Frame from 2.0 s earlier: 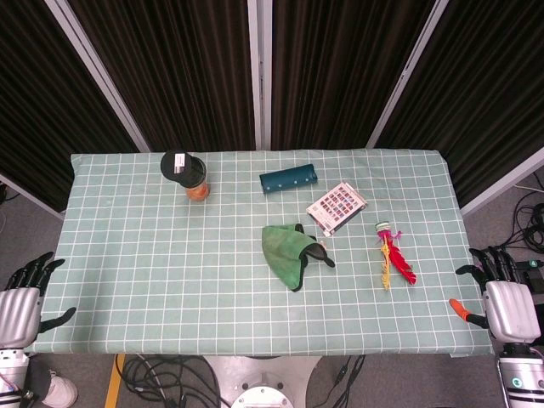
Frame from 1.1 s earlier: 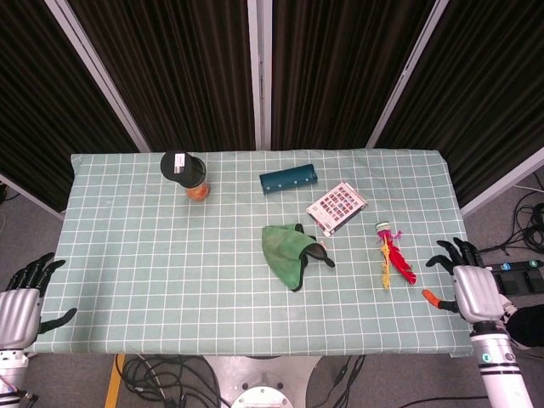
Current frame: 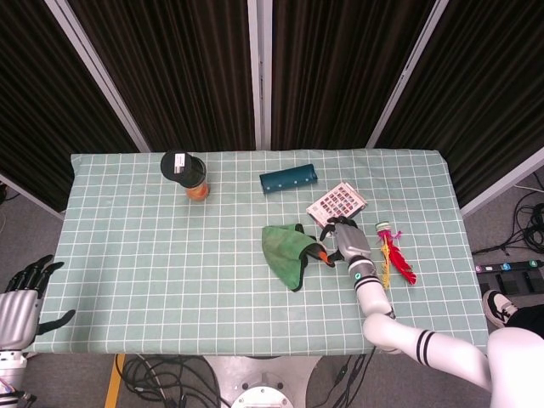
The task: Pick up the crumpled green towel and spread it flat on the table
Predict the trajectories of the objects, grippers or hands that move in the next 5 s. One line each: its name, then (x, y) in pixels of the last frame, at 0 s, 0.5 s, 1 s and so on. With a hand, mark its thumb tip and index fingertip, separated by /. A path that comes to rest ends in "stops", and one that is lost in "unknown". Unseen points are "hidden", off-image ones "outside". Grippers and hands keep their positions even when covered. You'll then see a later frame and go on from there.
green towel: (291, 253) (291, 253) (289, 253) (284, 248) (277, 240) (257, 237) (243, 229) (238, 226) (236, 228) (239, 230) (243, 238)
left hand: (75, 311)/(64, 263) (73, 311)/(61, 263) (76, 308)/(65, 260) (98, 296)/(89, 248) (138, 279)/(132, 232) (180, 266)/(176, 224) (211, 258)/(203, 224) (228, 259)/(217, 226) (222, 256)/(216, 231) (211, 252)/(208, 245) (197, 250)/(195, 242)
right hand: (320, 253)/(321, 239) (313, 254)/(313, 241) (310, 251)/(309, 239) (296, 236)/(294, 225) (271, 217)/(266, 205) (255, 214)/(250, 201) (239, 207)/(235, 194) (234, 204)/(231, 192) (234, 209)/(231, 195) (244, 213)/(240, 200) (265, 223)/(261, 210)

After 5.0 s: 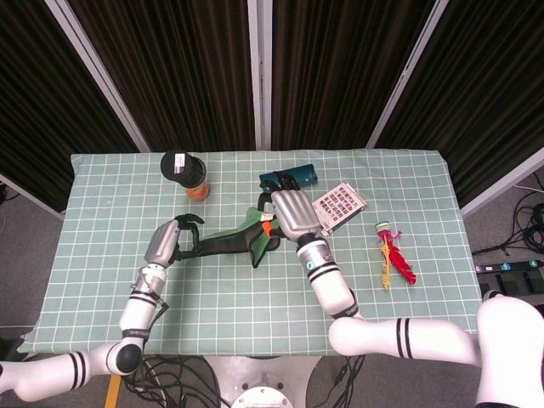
green towel: (243, 238) (237, 233) (234, 215) (234, 205) (241, 244) (251, 268) (255, 272) stops
left hand: (198, 252)/(196, 243) (183, 230)/(179, 223) (176, 205)/(170, 200) (172, 203)/(166, 200) (179, 255)/(172, 253) (186, 276)/(178, 277) (189, 283)/(184, 277) (198, 298)/(202, 277) (213, 315)/(221, 295) (223, 319)/(233, 301) (232, 316)/(239, 303)
right hand: (264, 223)/(260, 210) (275, 223)/(270, 210) (281, 208)/(275, 195) (285, 206)/(278, 193) (291, 253)/(284, 242) (303, 279)/(294, 265) (313, 304)/(302, 271) (314, 287)/(306, 234) (331, 266)/(326, 212) (337, 262)/(333, 207) (341, 261)/(337, 206)

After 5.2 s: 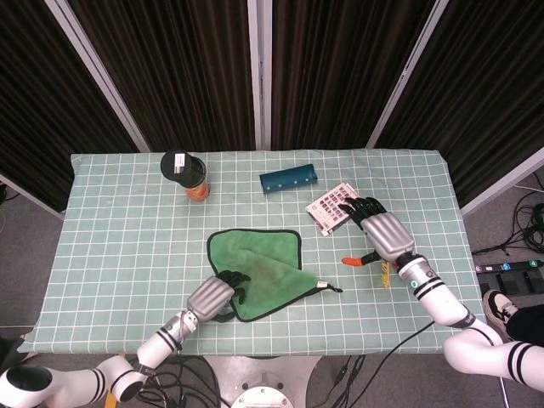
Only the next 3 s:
green towel: (258, 270) (259, 269) (256, 273) (253, 282) stops
left hand: (235, 313)/(241, 303) (240, 307)/(245, 303) (224, 307)/(229, 303) (205, 313)/(209, 310) (195, 313)/(204, 292) (161, 292)/(167, 244) (97, 283)/(86, 234)
right hand: (343, 260)/(338, 206) (344, 259)/(342, 206) (345, 258)/(343, 204) (341, 261)/(338, 207) (344, 260)/(342, 207) (367, 257)/(366, 203) (413, 276)/(412, 224)

